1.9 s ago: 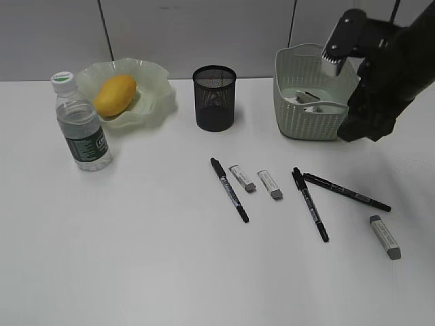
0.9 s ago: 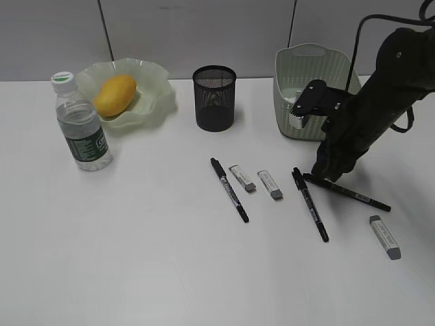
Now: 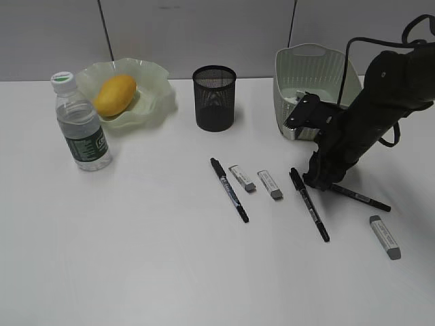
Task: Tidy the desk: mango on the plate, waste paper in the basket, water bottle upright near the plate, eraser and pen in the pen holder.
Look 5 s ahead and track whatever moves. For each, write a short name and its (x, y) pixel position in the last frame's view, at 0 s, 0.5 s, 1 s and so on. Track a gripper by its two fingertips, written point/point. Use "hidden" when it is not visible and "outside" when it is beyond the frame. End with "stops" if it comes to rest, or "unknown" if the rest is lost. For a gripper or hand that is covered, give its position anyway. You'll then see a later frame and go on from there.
black marker pen: (347, 192) (350, 188) (337, 117) (281, 42) (226, 30) (213, 45) (209, 60) (205, 76) (215, 87) (222, 92) (222, 92)
robot's right gripper: (311, 183)/(316, 172) (309, 180)/(312, 175) (309, 104)/(314, 99) outside outside (195, 2)/outside (193, 23)/(198, 20) (181, 32)/(189, 25) (177, 30)/(189, 21) (224, 33)/(241, 19) (306, 74)/(326, 61)

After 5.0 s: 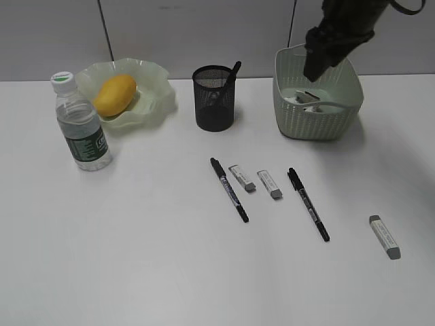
robot's left gripper: outside outside outside outside (6, 115)/(38, 114) (145, 126)/(175, 125) (193, 150)/(218, 143) (211, 168)/(231, 159) (212, 168)/(229, 159) (208, 176)/(224, 167) (211, 172)/(225, 164)
robot's right gripper: (314, 76)/(333, 64) (432, 55)/outside outside outside outside stops

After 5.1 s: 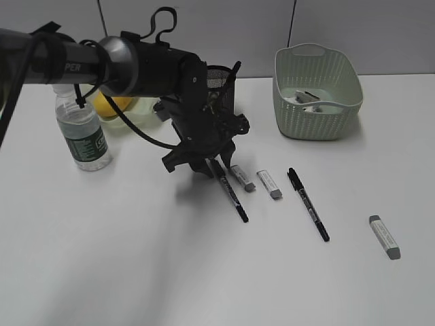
black marker pen with blue label: (230, 190) (230, 190) (223, 180) (201, 120) (198, 6) (206, 8) (220, 41) (207, 46) (209, 59) (214, 75) (220, 91)
robot's left gripper: (212, 172)/(225, 164) (214, 174)/(225, 168) (214, 174)/(218, 171) (184, 98)/(189, 96) outside outside (219, 16)/(224, 16) (210, 29)/(214, 29) (205, 29)/(209, 29) (200, 36)/(216, 36) (182, 12)/(206, 11)

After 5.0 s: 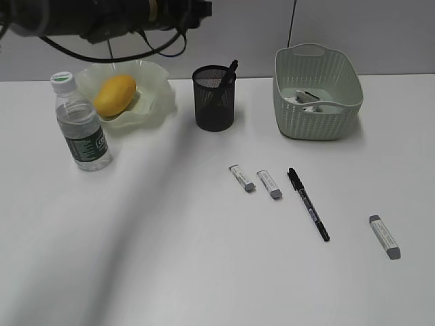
black marker pen: (309, 204) (309, 204) (309, 204) (309, 204) (309, 204) (309, 204) (309, 204) (309, 204) (309, 204) (309, 203) (309, 178)
robot's left gripper: (182, 12)/(206, 11) outside/(111, 1) (42, 63)/(72, 75) outside outside outside stops
robot's right gripper: outside outside outside outside outside (356, 119)/(386, 113) (299, 134)/(321, 129) (290, 155)/(310, 149) (287, 179)/(303, 174) (286, 181)/(301, 177) (290, 154)/(297, 152)

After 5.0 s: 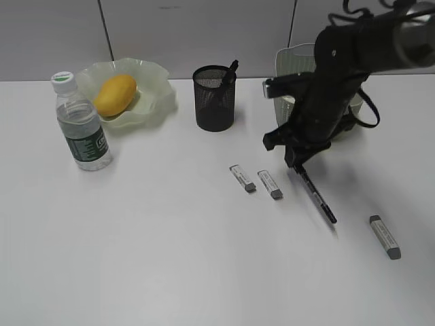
black marker pen: (313, 189) (271, 54) (226, 2) (217, 39) (214, 69) (216, 89) (216, 89) (216, 89) (216, 89) (216, 89) hidden
robot's left gripper: outside outside outside outside outside outside outside outside outside outside (93, 127)/(123, 121)
robot's right gripper: (290, 162)/(297, 160) (264, 8)/(272, 8) outside (213, 6)/(220, 5) (206, 32)/(223, 28) (194, 4)/outside (238, 29)/(272, 17) (311, 106)/(347, 89) (381, 83)/(421, 69) outside outside

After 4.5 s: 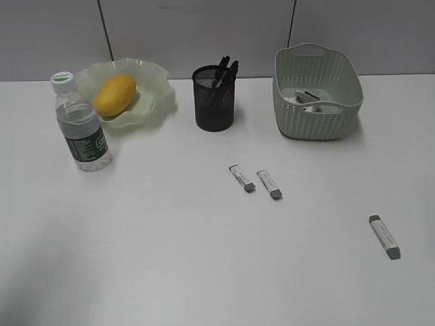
grey eraser with white sleeve: (242, 178) (242, 178) (242, 178) (242, 178) (242, 178) (242, 178) (242, 178) (242, 177) (226, 134) (200, 32) (193, 33)
robot's left gripper: outside (99, 124)/(130, 118) (195, 131)/(224, 125) (216, 143)/(240, 134) (226, 177)/(248, 170) (232, 165)/(251, 159) (233, 169)/(251, 163) (237, 172)/(247, 168) (224, 130)/(232, 129) (198, 16)/(206, 15) (191, 21)/(198, 19)

